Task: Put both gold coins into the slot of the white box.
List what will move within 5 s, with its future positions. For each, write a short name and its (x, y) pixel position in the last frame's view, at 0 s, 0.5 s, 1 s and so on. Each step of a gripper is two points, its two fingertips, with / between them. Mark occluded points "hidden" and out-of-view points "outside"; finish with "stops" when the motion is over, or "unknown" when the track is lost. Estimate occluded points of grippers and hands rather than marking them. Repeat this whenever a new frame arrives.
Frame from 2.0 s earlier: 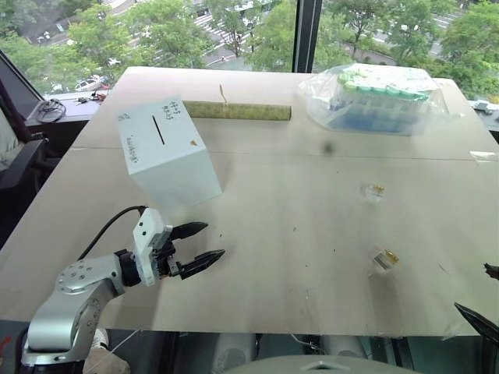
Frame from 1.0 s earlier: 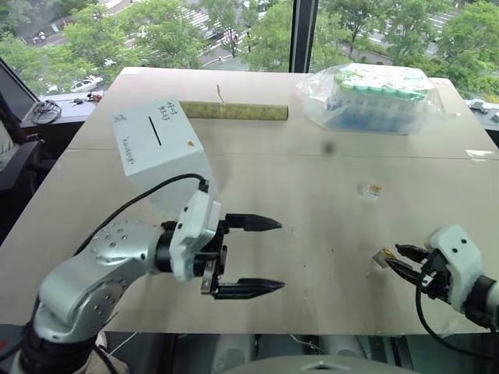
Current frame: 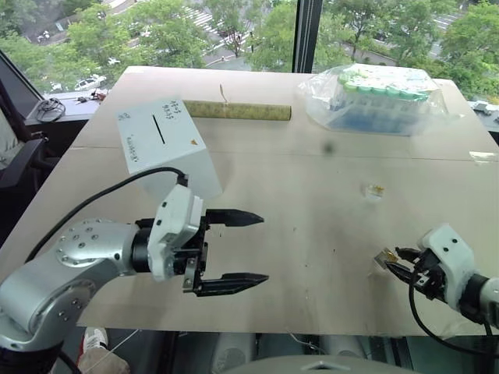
gold coin: (391, 256) (390, 253) (388, 254) (364, 213) (327, 200) (317, 203) (313, 207) (312, 203) (299, 134) hidden hidden
left gripper: (264, 221)/(269, 277) (259, 214)/(263, 269) (258, 210)/(262, 264) (298, 170)/(300, 196) (305, 192)/(306, 216) (309, 194)/(309, 211) (314, 195)/(314, 208) (314, 197)/(313, 203) (300, 128)/(302, 132) (168, 74)/(171, 76) (157, 109)/(160, 111)
right gripper: (395, 249)/(385, 262) (394, 252)/(388, 259) (393, 256)/(390, 259) (368, 213)/(365, 220) (332, 199)/(328, 206) (321, 201)/(318, 208) (317, 205)/(314, 212) (315, 201)/(312, 208) (355, 167)/(337, 210) (365, 148)/(347, 195) (392, 106)/(369, 157)

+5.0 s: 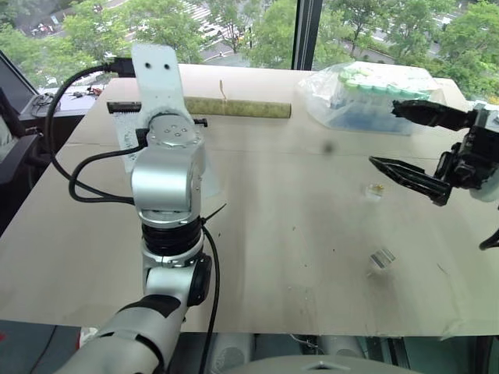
gold coin: (378, 189) (378, 189) (378, 189) (378, 189) (378, 189) (378, 185) (376, 183) (366, 161) (335, 161) (323, 165) (317, 166)
left gripper: (157, 109)/(160, 111) (157, 121)/(160, 122) (155, 126)/(160, 127) (181, 111)/(208, 110) (259, 146)/(279, 167) (279, 158)/(294, 187) (281, 160)/(297, 188) (286, 156)/(300, 180) (302, 157)/(308, 175) (313, 159)/(315, 173) (315, 162)/(321, 174)
right gripper: (392, 106)/(369, 157) (411, 97)/(389, 148) (414, 100)/(393, 151) (410, 122)/(387, 164) (387, 164)/(374, 182) (378, 180)/(374, 186) (377, 181)/(374, 185) (370, 158)/(368, 164) (342, 156)/(339, 164) (330, 161)/(327, 170) (324, 162)/(323, 173)

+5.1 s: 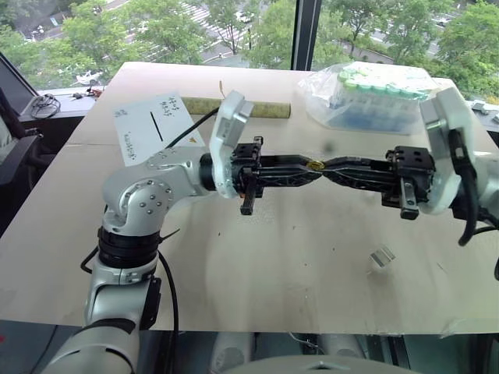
gold coin: (316, 166) (316, 160) (299, 134) hidden hidden hidden hidden hidden hidden hidden hidden
left gripper: (315, 162)/(322, 174) (313, 158)/(318, 166) (287, 129)/(289, 133) (193, 92)/(196, 95) (176, 107)/(179, 109) (159, 122)/(162, 124) (153, 126)/(160, 127) (140, 121)/(166, 121) (186, 118)/(216, 119) (257, 151)/(281, 174) (250, 180)/(268, 205)
right gripper: (324, 162)/(322, 173) (326, 160)/(323, 173) (340, 152)/(333, 185) (397, 114)/(377, 167) (396, 115)/(378, 168) (395, 115)/(379, 169) (393, 117)/(378, 172) (389, 120)/(374, 174) (389, 115)/(374, 169) (392, 114)/(378, 167) (429, 146)/(408, 188)

